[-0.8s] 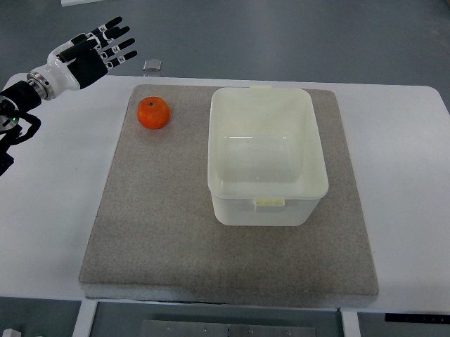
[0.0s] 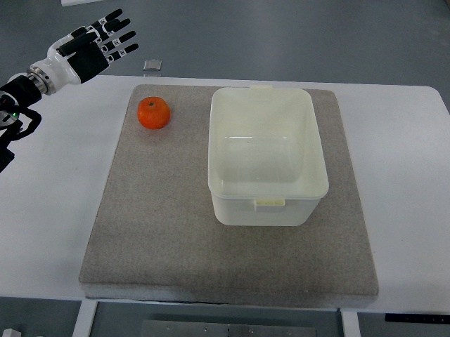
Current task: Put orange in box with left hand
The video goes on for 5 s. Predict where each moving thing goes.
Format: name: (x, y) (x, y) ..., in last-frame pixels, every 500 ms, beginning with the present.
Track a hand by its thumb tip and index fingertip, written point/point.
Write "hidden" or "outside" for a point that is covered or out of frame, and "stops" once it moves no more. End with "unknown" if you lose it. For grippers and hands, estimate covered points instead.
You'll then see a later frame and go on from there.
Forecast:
orange: (153, 113) (153, 113) (153, 113) (153, 113) (153, 113) (153, 113) (153, 115) (152, 101) (152, 71) (168, 71) (202, 94)
left robot hand: (95, 36)/(121, 11) (116, 55)/(131, 25) (138, 74)/(141, 39) (145, 98)/(150, 58) (143, 126)/(158, 80) (144, 133)/(164, 88) (150, 134)/(166, 102) (152, 120)/(167, 91) (153, 93)/(171, 60) (165, 96)/(191, 61) (194, 120)/(228, 86)

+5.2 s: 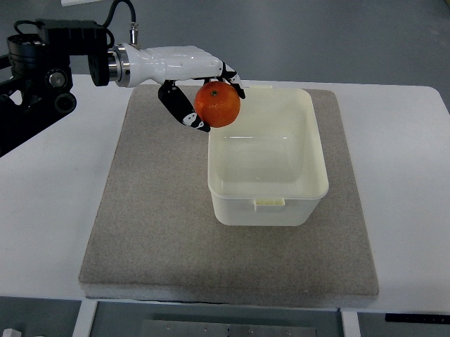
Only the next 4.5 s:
orange: (217, 104) (230, 122) (243, 140) (255, 159) (250, 177) stops
left robot hand: (209, 130)/(244, 97) (220, 141)/(261, 105) (231, 152)/(278, 114) (243, 163)/(295, 122) (255, 145)/(301, 85) (220, 90)/(236, 31) (171, 55)/(169, 6) (118, 49)/(114, 20) (115, 49)/(113, 31) (120, 36)/(121, 22)

